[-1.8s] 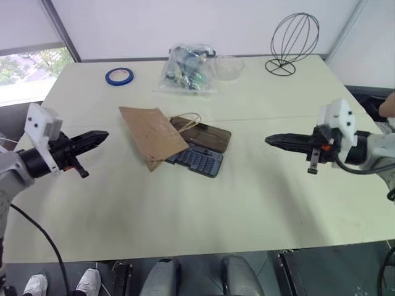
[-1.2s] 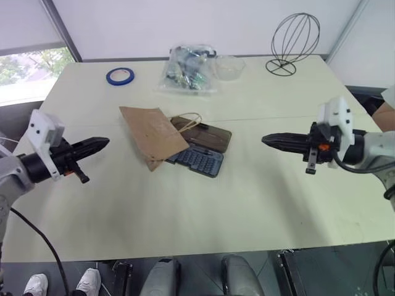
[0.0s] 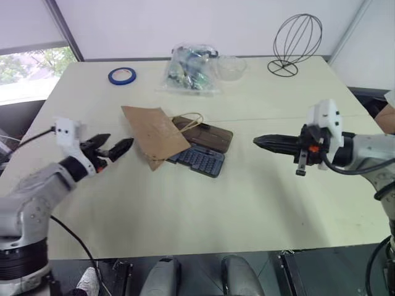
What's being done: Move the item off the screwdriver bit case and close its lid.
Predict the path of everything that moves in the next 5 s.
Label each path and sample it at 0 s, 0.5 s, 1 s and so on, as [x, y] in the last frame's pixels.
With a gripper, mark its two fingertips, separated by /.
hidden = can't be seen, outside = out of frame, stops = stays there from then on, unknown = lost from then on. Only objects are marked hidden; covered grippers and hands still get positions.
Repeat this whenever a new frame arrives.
brown paper bag: [155, 135] [155, 134] [144, 135] [116, 138] [99, 140] [99, 140] [99, 140] [98, 141] [97, 141] [87, 143] [53, 151]
left gripper: [110, 134]/[134, 138] [134, 142]/[142, 154] [117, 149]/[120, 161] [53, 155]/[56, 162] [26, 146]/[29, 149] [59, 124]/[63, 126] [88, 122]/[91, 124] [88, 135]/[91, 138] [88, 149]/[91, 151] [79, 159]/[82, 161] [53, 168]/[56, 170]
right gripper: [253, 141]/[254, 139] [252, 144]/[253, 142] [248, 146]/[250, 144] [242, 148]/[243, 146] [237, 149]/[238, 147] [236, 149]/[238, 148] stops

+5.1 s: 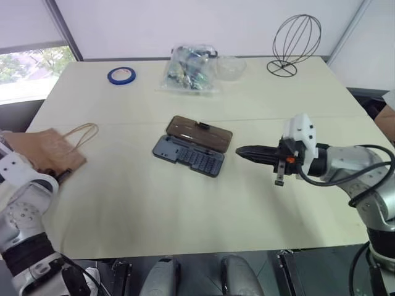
brown paper bag: [47, 153] [58, 151] [71, 147] [77, 144] [74, 143] [72, 142] [68, 144] stops
screwdriver bit case with translucent brown lid: [193, 146] [193, 146] [193, 146] [192, 146] [192, 146] [191, 145] [189, 145] [188, 146] [186, 149] stops
left gripper: [48, 170]/[51, 171] [63, 157]/[68, 160] [70, 115]/[74, 117] [93, 93]/[99, 96] [118, 122]/[135, 129] [132, 133]/[153, 143] [132, 135]/[154, 144] [131, 134]/[153, 143] [127, 129]/[150, 138] stops
right gripper: [235, 152]/[236, 150] [235, 152]/[236, 150] [234, 153]/[236, 150] [233, 151]/[236, 146] [228, 140]/[239, 126] [218, 128]/[230, 114] [215, 134]/[223, 124] [218, 136]/[224, 130] [220, 136]/[225, 132] [221, 137]/[226, 132] [213, 129]/[223, 120]

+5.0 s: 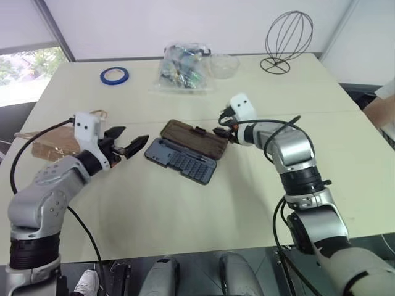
brown paper bag: [68, 144] [68, 144] [68, 144] [68, 144] [63, 147] stops
screwdriver bit case with translucent brown lid: [186, 151] [186, 151] [186, 152] [186, 152] [182, 152] [179, 152] [170, 169] [165, 178] stops
left gripper: [126, 127]/[149, 136] [126, 128]/[149, 137] [126, 129]/[149, 137] [126, 129]/[149, 137] [126, 129]/[150, 136] [126, 128]/[149, 136] [125, 128]/[149, 135] [125, 128]/[149, 135] [126, 127]/[150, 135] [128, 130]/[149, 139] [117, 144]/[138, 158]
right gripper: [213, 129]/[223, 120] [216, 141]/[225, 135] [218, 144]/[225, 143] [218, 142]/[224, 143] [210, 136]/[218, 139] [207, 135]/[215, 138] [196, 148]/[203, 148] [192, 156]/[197, 153] [199, 151]/[205, 143] [191, 135]/[209, 118] [200, 139]/[219, 126]

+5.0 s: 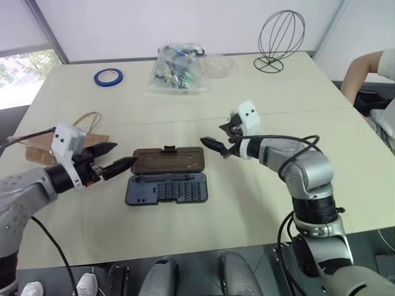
screwdriver bit case with translucent brown lid: [167, 176] [169, 175] [170, 175] [170, 175] [170, 175] [170, 175] [169, 174] [167, 169] [164, 164] [163, 163] [163, 167]
left gripper: [117, 144]/[138, 158] [128, 150]/[141, 162] [144, 180]/[147, 184] [150, 184]/[151, 187] [151, 183]/[152, 185] [150, 181]/[151, 184] [149, 179]/[150, 182] [146, 178]/[147, 180] [144, 176]/[145, 178] [142, 173]/[143, 175] [141, 171]/[142, 172]
right gripper: [200, 139]/[219, 126] [199, 140]/[218, 128] [198, 152]/[214, 133] [190, 158]/[203, 137] [182, 157]/[192, 141] [188, 154]/[196, 144] [192, 152]/[195, 147] [192, 145]/[193, 141] [192, 138]/[191, 136] [191, 136]/[191, 134] [191, 140]/[192, 138]

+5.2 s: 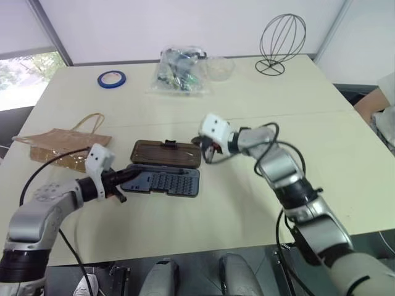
screwdriver bit case with translucent brown lid: [163, 168] [163, 168] [163, 168] [162, 164] [160, 162] [159, 175] [157, 181] [156, 182] [154, 185] stops
left gripper: [141, 170]/[142, 171] [141, 172]/[143, 174] [141, 173]/[143, 175] [141, 172]/[142, 174] [140, 170]/[142, 172] [139, 164]/[140, 166] [133, 147]/[135, 149] [121, 133]/[122, 134] [128, 146]/[129, 148] [126, 162]/[127, 164] [130, 178]/[131, 179]
right gripper: [191, 142]/[193, 139] [189, 139]/[194, 131] [187, 149]/[193, 138] [190, 149]/[193, 140] [192, 146]/[193, 143] [187, 148]/[187, 146] [181, 149]/[181, 148] [179, 147]/[179, 146] [180, 144]/[181, 142] [185, 145]/[189, 138] [183, 154]/[190, 143]

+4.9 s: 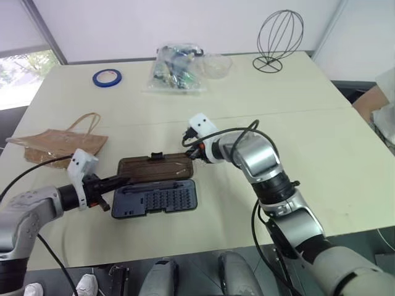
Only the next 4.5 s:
screwdriver bit case with translucent brown lid: [154, 185] [154, 185] [154, 185] [154, 185] [155, 185] [146, 170] [152, 183] stops
left gripper: [130, 177]/[131, 179] [133, 180]/[134, 182] [133, 181]/[134, 183] [135, 181]/[136, 183] [135, 181]/[136, 183] [133, 174]/[135, 176] [135, 170]/[136, 172] [120, 146]/[122, 147] [106, 144]/[107, 146] [128, 159]/[130, 161]
right gripper: [185, 154]/[190, 142] [179, 158]/[188, 144] [175, 163]/[180, 149] [169, 163]/[174, 150] [168, 158]/[173, 151] [172, 152]/[173, 148] [169, 160]/[170, 157] [165, 158]/[165, 155] [165, 153]/[165, 150] [166, 151]/[166, 149]

